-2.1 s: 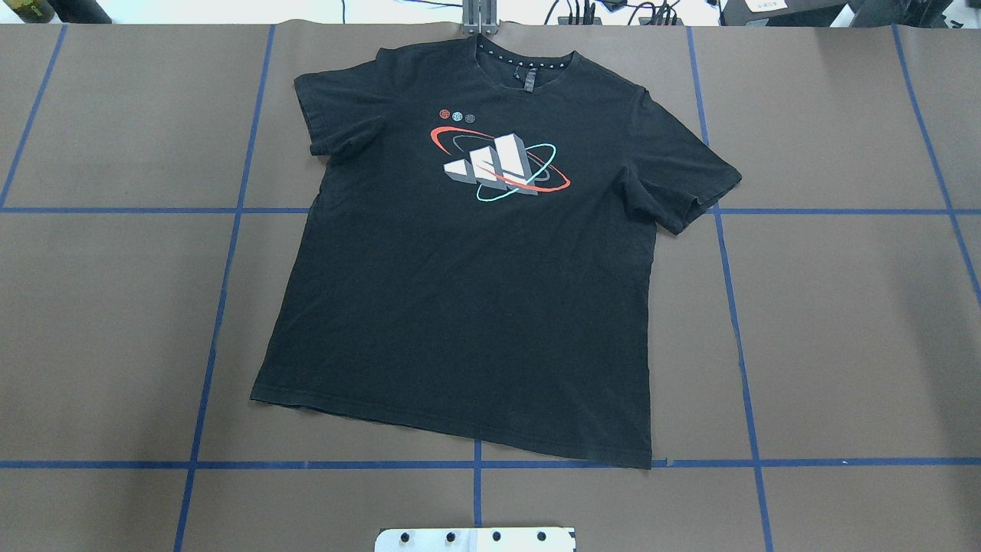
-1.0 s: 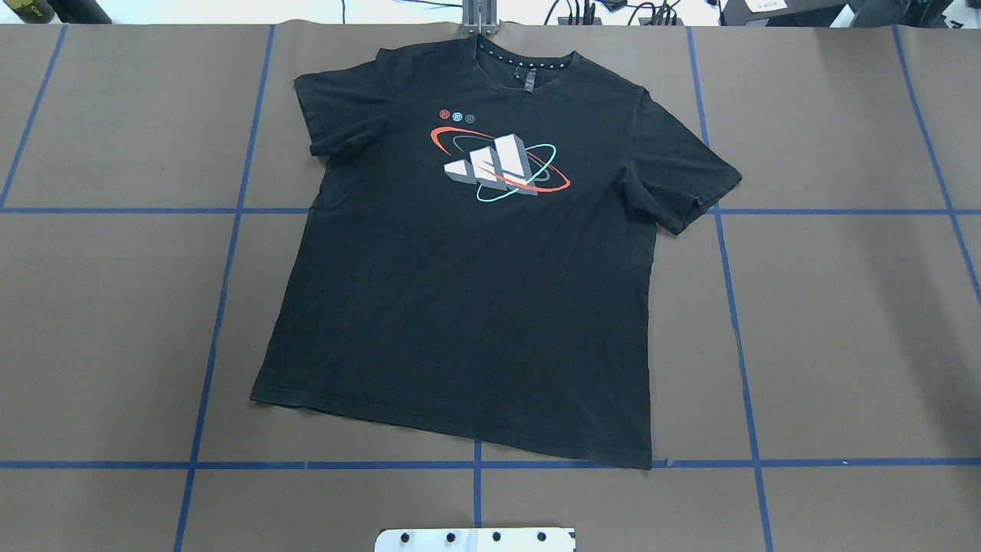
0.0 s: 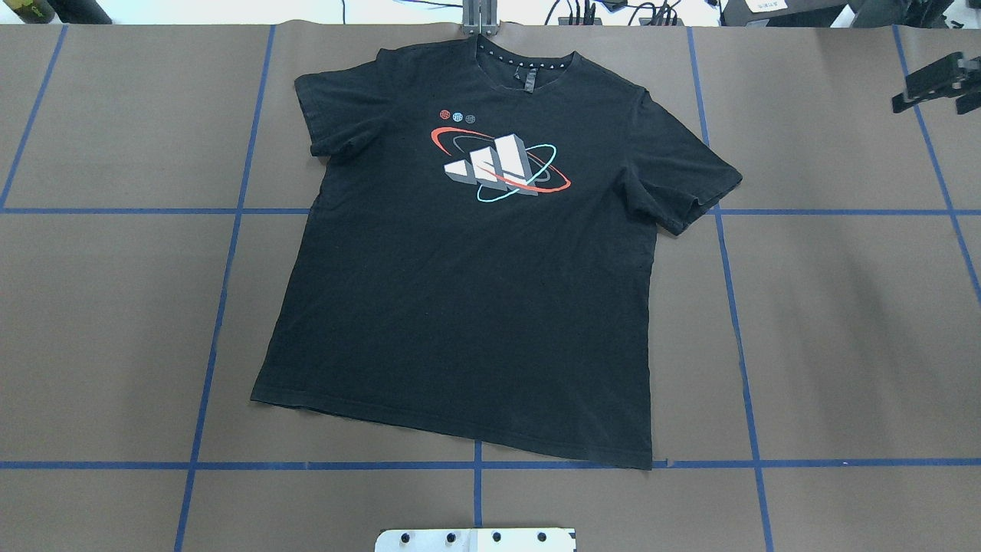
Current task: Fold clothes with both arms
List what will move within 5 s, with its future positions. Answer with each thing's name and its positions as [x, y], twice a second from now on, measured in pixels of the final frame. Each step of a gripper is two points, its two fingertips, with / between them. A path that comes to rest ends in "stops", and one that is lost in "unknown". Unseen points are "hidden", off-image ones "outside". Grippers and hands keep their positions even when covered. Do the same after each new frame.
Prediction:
robot's left gripper: outside outside/[34, 37] outside/[34, 40] outside/[35, 42] outside/[36, 44] outside/[36, 46] outside/[36, 47] outside/[36, 46] outside/[41, 43] [49, 20]/[102, 52] [155, 32]/[208, 43]
robot's right gripper: [897, 107]/[956, 107] [752, 123]/[802, 130] [714, 146]/[756, 152] [712, 162]/[746, 166] [713, 166]/[740, 169] [715, 161]/[715, 161] [670, 127]/[670, 127] [590, 99]/[591, 99] [558, 112]/[565, 115] [557, 78]/[605, 92] [668, 70]/[730, 77]

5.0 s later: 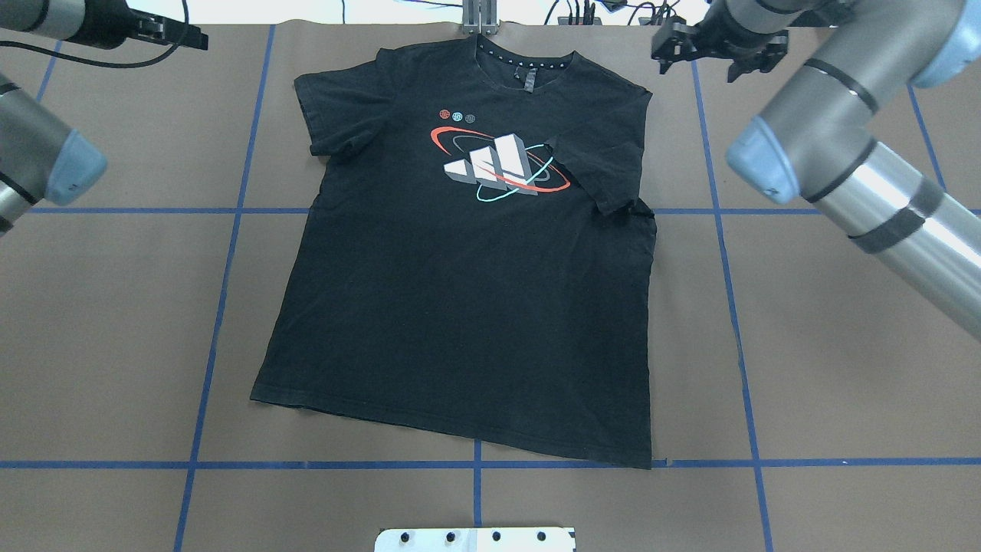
robot's left gripper: [152, 32]/[205, 43] [221, 43]/[271, 46] [259, 64]/[306, 64] [275, 71]/[314, 72] [282, 77]/[317, 78] [290, 85]/[322, 86] [301, 87]/[314, 88] [322, 71]/[323, 71] [353, 76]/[354, 76] [415, 107]/[417, 107] [413, 102]/[443, 99]
robot's right gripper: [663, 69]/[725, 77] [810, 104]/[874, 100] [881, 125]/[946, 117] [882, 124]/[946, 116] stops

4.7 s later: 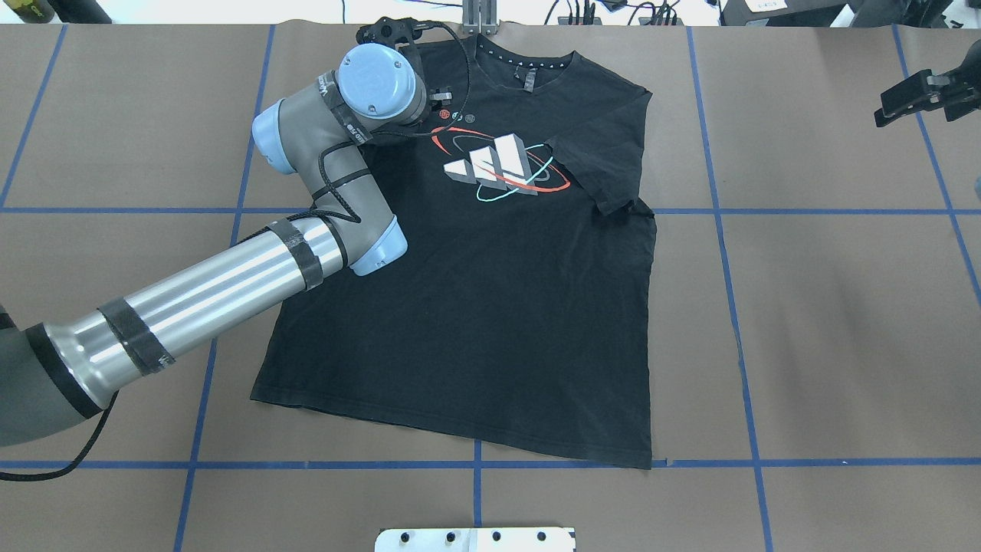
robot's left gripper: [418, 110]/[425, 108] [405, 97]/[451, 95] [327, 117]/[383, 126] [266, 187]/[321, 201] [244, 276]/[296, 292] [240, 347]/[290, 361] [241, 365]/[287, 376] [252, 372]/[287, 381] [260, 385]/[289, 392] [277, 394]/[281, 395] [286, 394]/[287, 394]
robot's right gripper: [880, 120]/[944, 114] [868, 113]/[934, 112] [789, 154]/[855, 166] [720, 282]/[788, 299] [664, 383]/[731, 400] [655, 400]/[722, 416] [655, 400]/[721, 416] [654, 399]/[721, 415] [654, 399]/[721, 415] [654, 402]/[721, 418] [638, 419]/[697, 434]

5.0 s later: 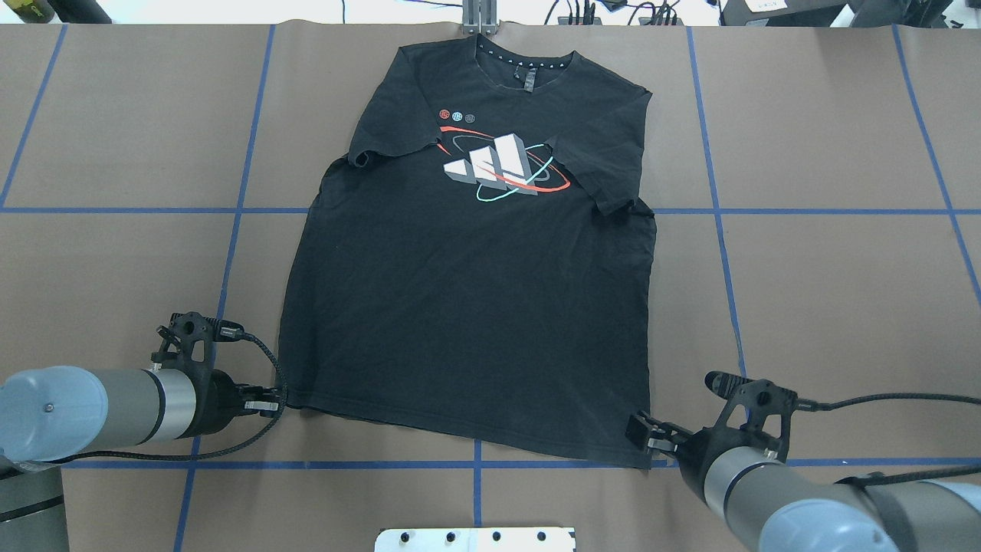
black printed T-shirt: [480, 262] [481, 262] [481, 262] [481, 262] [481, 262] [481, 262] [481, 262] [481, 269] [481, 276] [479, 346] [478, 323]
robot's left gripper: [285, 394]/[287, 394] [289, 394]/[291, 394] [290, 395]/[291, 396] [290, 396]/[291, 396] [289, 395]/[291, 395] [289, 395]/[291, 395] [289, 396]/[291, 396] [293, 398]/[294, 398] [290, 418]/[291, 419] [250, 477]/[251, 477] [259, 449]/[261, 449]
robot's right gripper: [638, 418]/[698, 433] [614, 434]/[659, 443] [623, 436]/[659, 443] [629, 440]/[660, 445] [635, 444]/[655, 448] [635, 447]/[655, 451] [640, 449]/[647, 450] [640, 445]/[640, 445] [657, 443]/[657, 443] [700, 526]/[700, 526] [699, 469]/[699, 469]

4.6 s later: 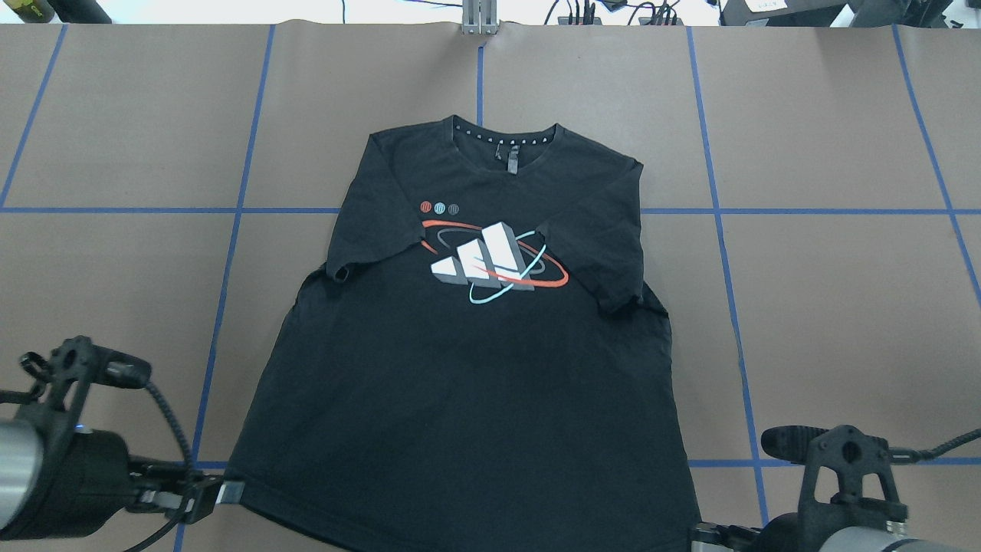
black printed T-shirt: [478, 356] [478, 318] [477, 279] [478, 250] [483, 246] stops
robot's left gripper: [243, 484]/[245, 485] [272, 427]/[274, 427] [319, 232]/[321, 232] [295, 144]/[297, 144] [324, 123]/[326, 123] [341, 115]/[342, 115] [333, 123]/[335, 123] [331, 116]/[352, 118] [269, 155]/[320, 169] [281, 265]/[327, 277] [287, 297]/[333, 307]
robot's right gripper: [702, 529]/[702, 529] [694, 452]/[694, 452] [655, 313]/[655, 313] [704, 212]/[704, 212] [689, 170]/[689, 170] [685, 161]/[685, 161] [690, 167]/[690, 167] [680, 150]/[690, 154] [672, 138]/[729, 153] [664, 152]/[726, 166] [660, 159]/[723, 171]

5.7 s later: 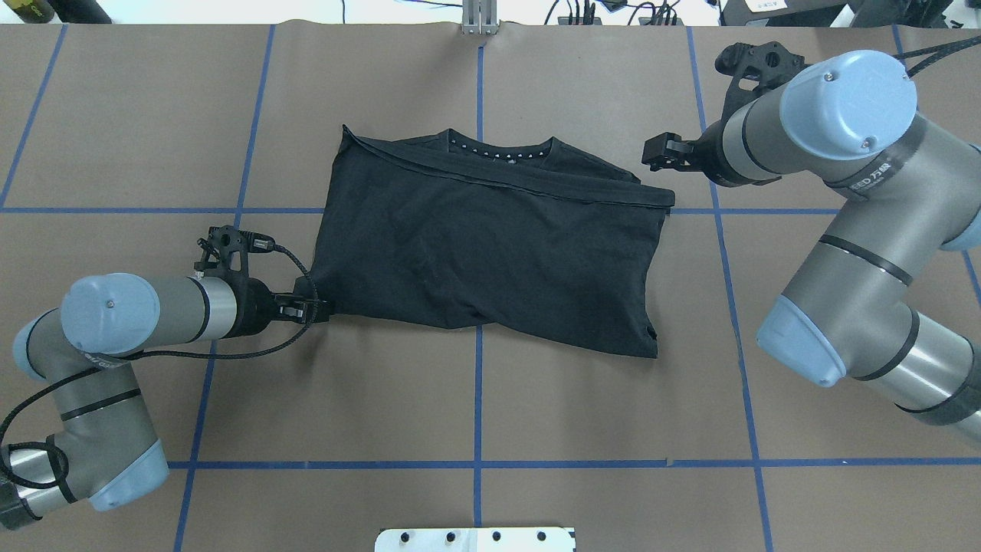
black printed T-shirt: [487, 241] [489, 241] [477, 233] [444, 212] [411, 186] [405, 182] [405, 182] [405, 182] [405, 182] [405, 184] [406, 193]
robot's left gripper: [293, 299]/[334, 307] [320, 299]/[327, 301] [290, 254]/[291, 255] [266, 154]/[267, 154] [256, 88]/[257, 88] [222, 94]/[251, 107] [192, 107]/[237, 125] stops
robot's right gripper: [655, 164]/[718, 176] [651, 169]/[714, 180] [638, 183]/[701, 193] [630, 191]/[692, 200] [620, 195]/[682, 205] [541, 187]/[599, 201] [499, 203]/[550, 216] [508, 224]/[553, 234] [516, 225]/[548, 232] [529, 227]/[530, 227] [534, 252]/[534, 252]

